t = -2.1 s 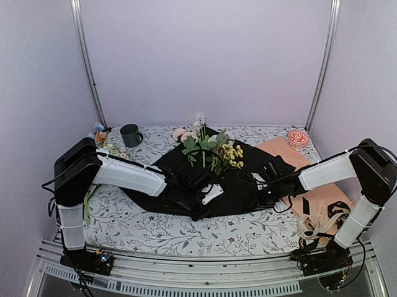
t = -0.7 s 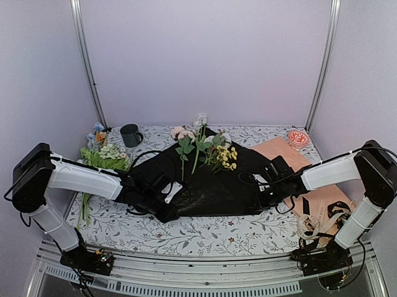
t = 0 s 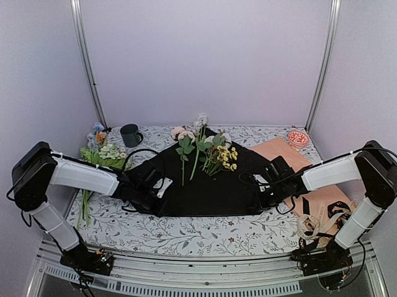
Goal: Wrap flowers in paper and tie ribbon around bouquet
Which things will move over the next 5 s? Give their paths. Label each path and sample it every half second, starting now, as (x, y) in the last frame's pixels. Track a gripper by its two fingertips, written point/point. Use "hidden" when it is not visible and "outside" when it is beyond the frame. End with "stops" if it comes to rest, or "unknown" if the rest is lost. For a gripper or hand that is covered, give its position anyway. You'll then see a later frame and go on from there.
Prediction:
robot's left gripper: (167, 211)/(170, 212) (150, 212)/(153, 212) (140, 205)/(144, 205) (196, 197)/(201, 200) (198, 202)/(203, 206) (199, 202)/(203, 206) (199, 202)/(203, 206) (200, 202)/(204, 207) (210, 196)/(214, 201) (209, 202)/(213, 205) (211, 204)/(214, 206)
robot's right gripper: (249, 208)/(249, 208) (250, 209)/(250, 209) (251, 209)/(251, 209) (254, 209)/(254, 209) (262, 191)/(270, 194) (256, 205)/(263, 213) (252, 210)/(259, 216) (258, 214)/(259, 215) (260, 212)/(260, 212) (252, 196)/(252, 196) (238, 206)/(255, 209)

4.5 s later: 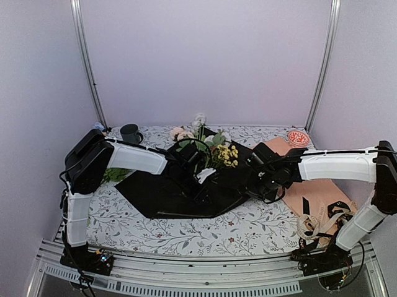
black wrapping paper: (198, 177) (200, 177) (201, 177) (201, 178) (200, 177) (194, 177) (184, 177) (183, 180) (183, 181) (182, 179) (179, 177)
yellow flower sprig: (225, 157) (225, 157) (225, 157) (225, 158) (225, 158) (223, 157) (216, 153) (218, 154) (217, 154) hidden hidden
robot's left gripper: (209, 202)/(213, 205) (211, 204)/(214, 206) (211, 204)/(214, 206) (211, 204)/(214, 206) (211, 204)/(214, 206) (212, 203)/(215, 205) (212, 203)/(215, 205) (205, 187)/(208, 188) (176, 192)/(184, 194) (183, 199)/(187, 200) (181, 194)/(187, 195)
robot's right gripper: (250, 194)/(251, 195) (238, 207)/(255, 210) (238, 194)/(258, 202) (234, 194)/(247, 199) (243, 194)/(243, 194) (239, 193)/(239, 193) (209, 197)/(209, 197) (211, 202)/(211, 202) (212, 204)/(213, 204) (200, 197)/(200, 197) (195, 201)/(195, 200)

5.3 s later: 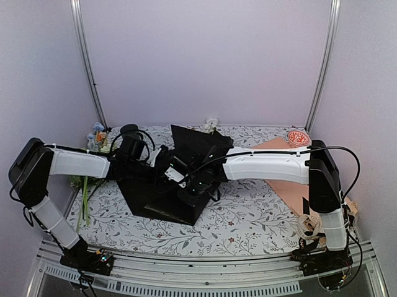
black wrapping paper: (176, 178) (176, 179) (176, 181) (176, 183) (176, 184) (176, 184) (179, 184) (182, 185) (191, 190) (192, 194) (192, 194)
pink flower stem: hidden hidden (189, 146) (188, 146) (188, 147) (188, 147) (189, 147) (191, 147) (199, 150) (195, 153) (195, 153)
white flower stem: (205, 140) (205, 141) (205, 141) (205, 141) (205, 142) (205, 142) (206, 142) (207, 142) (213, 144) (207, 145) (207, 145)
robot's left gripper: (170, 181)/(177, 181) (172, 164)/(179, 163) (183, 168)/(184, 168) (177, 182)/(177, 182) (174, 187)/(174, 187) (176, 190)/(176, 190) (179, 190)/(179, 190) (182, 190)/(182, 190) (195, 196)/(195, 196) (200, 200)/(200, 200) (199, 200)/(199, 200)
robot's right gripper: (187, 196)/(187, 196) (194, 204)/(195, 204) (195, 204)/(195, 204) (197, 217)/(207, 203) (215, 204)/(228, 205) (213, 196)/(222, 206) (206, 202)/(220, 216) (218, 217)/(220, 220) (235, 225)/(236, 225) (249, 213)/(255, 215) (232, 217)/(233, 217)

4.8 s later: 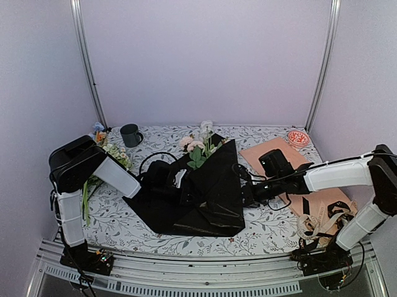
robot's left gripper: (199, 200)/(199, 200) (200, 200)/(200, 200) (198, 197)/(198, 197) (195, 197)/(195, 197) (200, 198)/(200, 198) (200, 199)/(200, 199) (201, 199)/(201, 199) (192, 194)/(204, 197) (127, 204)/(148, 200) (122, 201)/(142, 196) (161, 199)/(169, 196)
robot's right gripper: (231, 205)/(233, 205) (249, 233)/(250, 233) (221, 186)/(222, 186) (243, 196)/(244, 196) (231, 210)/(231, 210) (247, 230)/(247, 230) (220, 203)/(220, 203) (219, 223)/(219, 223) stops

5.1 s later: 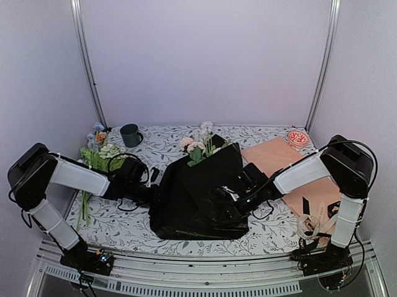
black wrapping paper: (201, 194) (210, 192) (215, 191) (221, 189) (220, 189) (221, 188) (223, 188) (218, 191) (209, 192) (197, 192) (196, 192)
pink flower stem: (195, 155) (197, 154) (199, 153) (202, 153) (204, 153) hidden (205, 151) stops
white flower stem: (208, 146) (208, 146) (209, 145) (209, 145) (211, 145) (216, 144) stops
robot's left gripper: (165, 202)/(168, 201) (191, 177)/(191, 177) (216, 173)/(216, 173) (218, 187)/(218, 187) (216, 187)/(216, 187) (229, 171)/(229, 171) (234, 179)/(234, 179) (220, 185)/(220, 185) (184, 177)/(188, 176) (175, 167)/(185, 170) (208, 203)/(216, 211)
robot's right gripper: (219, 223)/(220, 223) (219, 224)/(219, 224) (218, 224)/(218, 224) (219, 214)/(219, 214) (237, 215)/(237, 215) (232, 213)/(232, 213) (233, 212)/(233, 212) (232, 202)/(233, 202) (229, 211)/(230, 211) stops

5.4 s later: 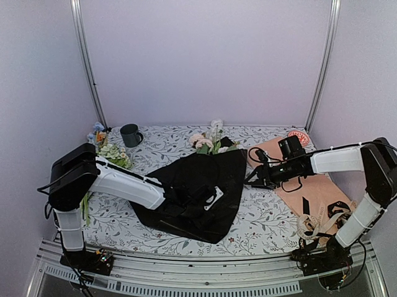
black wrapping paper: (196, 192) (196, 188) (196, 184) (196, 183) (196, 184) stops
pink flower stem: (203, 152) (199, 149) (196, 146) stops
white flower stem: (215, 144) (210, 141) (206, 137) stops
robot's left gripper: (207, 211)/(213, 218) (207, 212)/(213, 219) (218, 198)/(224, 204) (219, 197)/(224, 203) (219, 198)/(224, 204) (218, 199)/(224, 205) (216, 195)/(223, 203) (225, 215)/(226, 218) (204, 224)/(206, 226) (187, 230)/(189, 231) (174, 238)/(176, 238)
robot's right gripper: (245, 182)/(252, 186) (240, 174)/(242, 176) (242, 153)/(243, 154) (239, 174)/(241, 175) (244, 220)/(244, 220) (239, 198)/(239, 198) (236, 216)/(237, 216) stops

